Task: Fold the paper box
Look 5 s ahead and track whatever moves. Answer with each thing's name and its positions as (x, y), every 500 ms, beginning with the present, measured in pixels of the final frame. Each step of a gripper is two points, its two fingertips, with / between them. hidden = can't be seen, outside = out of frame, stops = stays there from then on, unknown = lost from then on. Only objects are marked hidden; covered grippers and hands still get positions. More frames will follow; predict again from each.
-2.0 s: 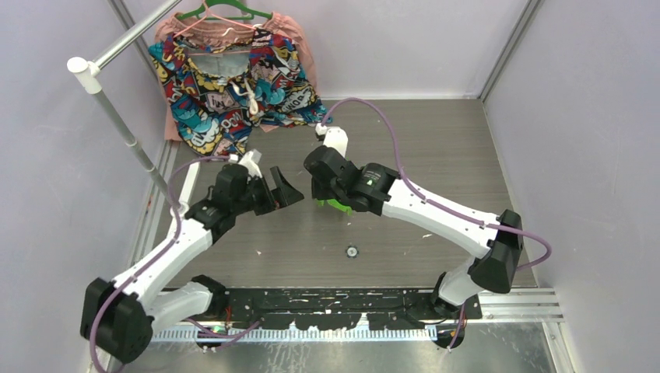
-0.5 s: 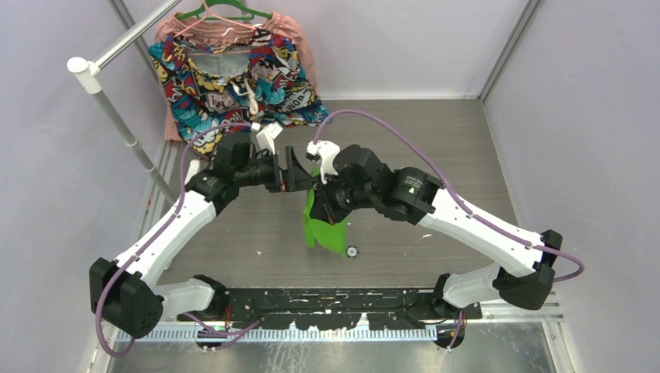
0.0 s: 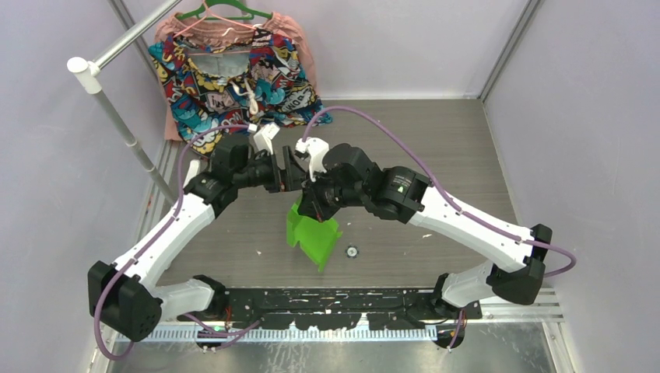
green paper box: (313, 228) (315, 229) (317, 225) (320, 221) (324, 219) (328, 221) (332, 224) (336, 226) stops
robot's left gripper: (301, 184)/(317, 182) (309, 186)/(322, 183) (317, 184)/(327, 181) (321, 184)/(330, 180) (321, 186)/(331, 182) (320, 205)/(332, 196) (315, 198)/(326, 189) (319, 197)/(329, 190) (321, 190)/(331, 184) (314, 189)/(324, 182) (302, 200)/(306, 199)
robot's right gripper: (299, 210)/(300, 210) (294, 210)/(294, 210) (293, 210)/(293, 210) (298, 205)/(298, 205) (300, 207)/(300, 206) (308, 214)/(308, 214) (297, 218)/(309, 208) (343, 170)/(358, 169) (343, 184)/(355, 183) (346, 181)/(355, 181) (340, 165)/(351, 168)

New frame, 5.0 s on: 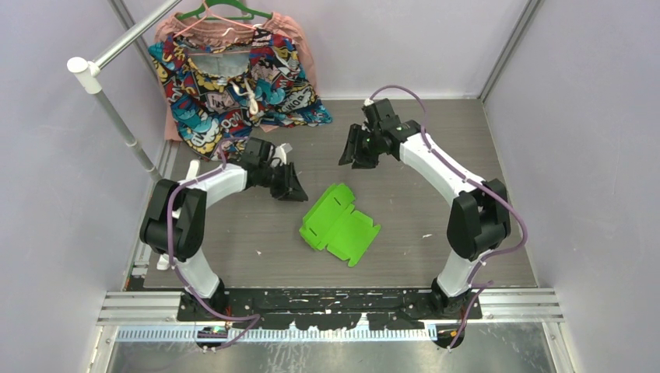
green paper box: (339, 226) (339, 226) (339, 226) (339, 226) (339, 226) (339, 226) (339, 226) (341, 226) (351, 223) (360, 219) (348, 228)
robot's right gripper: (340, 164)/(351, 167) (344, 179)/(356, 180) (338, 172)/(350, 173) (336, 182)/(346, 182) (332, 176)/(344, 177) (329, 182)/(340, 182) (331, 185)/(338, 185) (332, 185)/(339, 185) (333, 186)/(335, 186) (328, 190)/(328, 190) (324, 209)/(324, 209)

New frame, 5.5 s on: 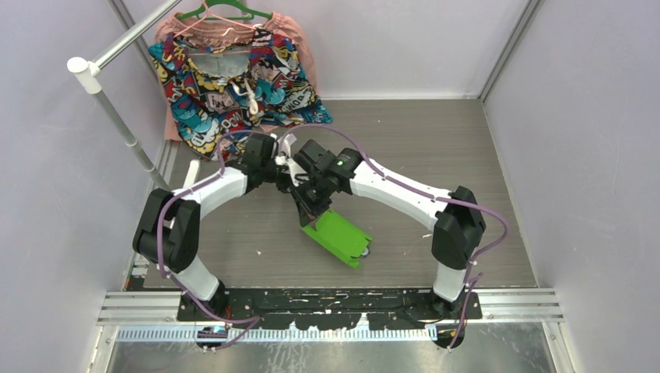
green paper box: (336, 237) (344, 238) (351, 239) (357, 240) (360, 240) (361, 225) (362, 203) (364, 211) (366, 219) stops
robot's left gripper: (309, 190)/(316, 188) (311, 205)/(317, 203) (317, 214)/(323, 212) (321, 218)/(327, 217) (323, 218)/(329, 217) (323, 219)/(329, 217) (324, 219)/(330, 217) (323, 217)/(330, 216) (322, 222)/(328, 220) (312, 215)/(321, 213) (310, 220)/(310, 220)
robot's right gripper: (303, 224)/(303, 224) (304, 228)/(304, 228) (309, 235)/(309, 235) (315, 231)/(315, 231) (319, 228)/(319, 228) (322, 219)/(322, 219) (326, 211)/(326, 211) (332, 205)/(332, 205) (339, 202)/(339, 202) (357, 179)/(375, 178) (343, 195)/(356, 192)

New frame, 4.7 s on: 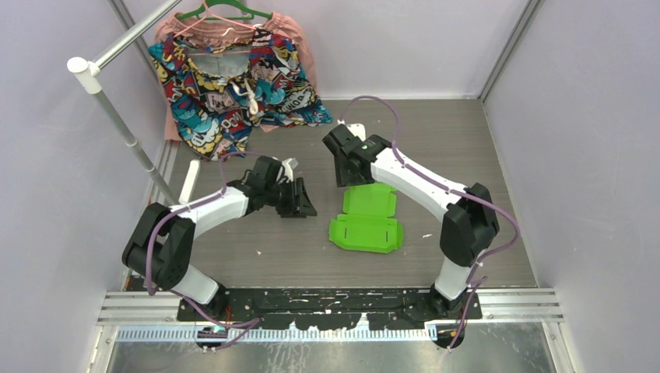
robot's left gripper: (307, 215)/(316, 213) (309, 223)/(310, 223) (311, 224)/(311, 224) (311, 225)/(312, 225) (309, 228)/(310, 227) (302, 228)/(302, 227) (294, 222)/(295, 222) (295, 221)/(295, 221) (287, 210)/(297, 206) (292, 214)/(310, 208) (299, 218)/(318, 213)
robot's right gripper: (347, 183)/(363, 181) (337, 205)/(351, 202) (334, 206)/(348, 201) (337, 208)/(351, 202) (340, 211)/(352, 204) (338, 214)/(349, 208) (337, 220)/(349, 213) (343, 228)/(353, 224) (315, 206)/(336, 202) (359, 234)/(372, 233) (359, 245)/(371, 245)

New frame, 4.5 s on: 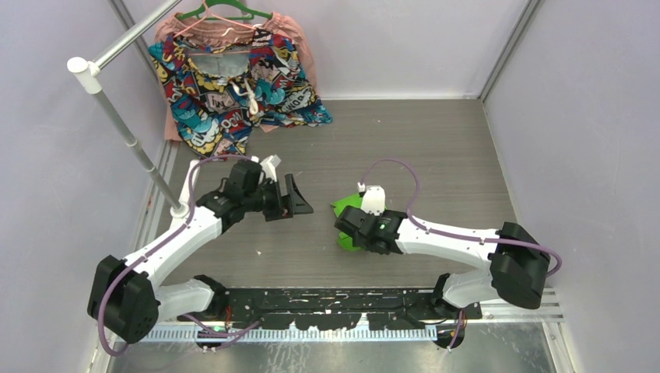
green paper box: (360, 222) (362, 223) (361, 220) (350, 212) (350, 212) (350, 212) (350, 212) (350, 213) (349, 213) (346, 212) (344, 210)
robot's left gripper: (293, 214)/(311, 209) (299, 217)/(318, 212) (298, 216)/(316, 211) (287, 206)/(310, 202) (303, 212)/(329, 213) (338, 211)/(366, 217) (350, 228)/(351, 228) (342, 238)/(343, 238) (332, 235)/(332, 235) (327, 229)/(327, 230) (321, 226)/(322, 226)
robot's right gripper: (360, 236)/(373, 236) (358, 245)/(370, 245) (332, 227)/(343, 227) (321, 212)/(332, 212) (341, 173)/(369, 177) (369, 191)/(400, 196) (384, 204)/(407, 209) (378, 213)/(391, 215) (371, 213)/(384, 213) (364, 209)/(375, 209) (363, 206)/(371, 206)

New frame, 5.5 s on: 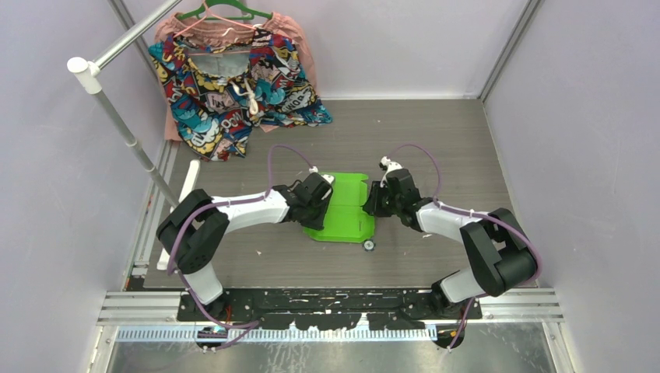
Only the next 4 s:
green paper box: (341, 208) (340, 210) (332, 213) (329, 214) (328, 214) (326, 213) (323, 213) (321, 211) (314, 208)
robot's left gripper: (321, 227)/(322, 227) (321, 227)/(321, 227) (323, 227)/(324, 228) (324, 227)/(325, 227) (322, 226)/(323, 226) (312, 217)/(313, 217) (290, 214)/(291, 214) (287, 224)/(287, 224) (289, 223)/(290, 223)
robot's right gripper: (364, 208)/(368, 208) (364, 208)/(365, 208) (353, 209)/(354, 209) (352, 205)/(353, 205) (347, 205)/(348, 205) (343, 203)/(343, 203) (339, 203)/(340, 203) (334, 206)/(337, 205) (327, 205)/(332, 204)

